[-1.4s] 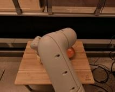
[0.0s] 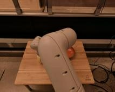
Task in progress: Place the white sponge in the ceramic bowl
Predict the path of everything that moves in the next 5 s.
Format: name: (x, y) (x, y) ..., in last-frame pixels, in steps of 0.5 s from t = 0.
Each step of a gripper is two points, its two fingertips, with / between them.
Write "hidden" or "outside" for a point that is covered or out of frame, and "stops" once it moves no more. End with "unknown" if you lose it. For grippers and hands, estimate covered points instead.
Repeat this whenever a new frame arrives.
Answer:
robot's right gripper: (40, 62)/(46, 53) (40, 62)/(46, 53) (40, 63)/(46, 55) (41, 64)/(48, 55) (41, 65)/(48, 57) (43, 64)/(48, 59) (45, 61)/(45, 60) (44, 60)/(44, 59) (43, 57)/(43, 56) (50, 50)/(51, 50) (58, 45)/(59, 44)

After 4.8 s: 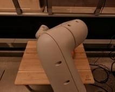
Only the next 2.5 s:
robot's right gripper: (56, 47)/(56, 46) (60, 42)/(61, 42) (58, 45)/(63, 39) (62, 45)/(68, 39) (69, 45)/(71, 43) (66, 47)/(74, 41)

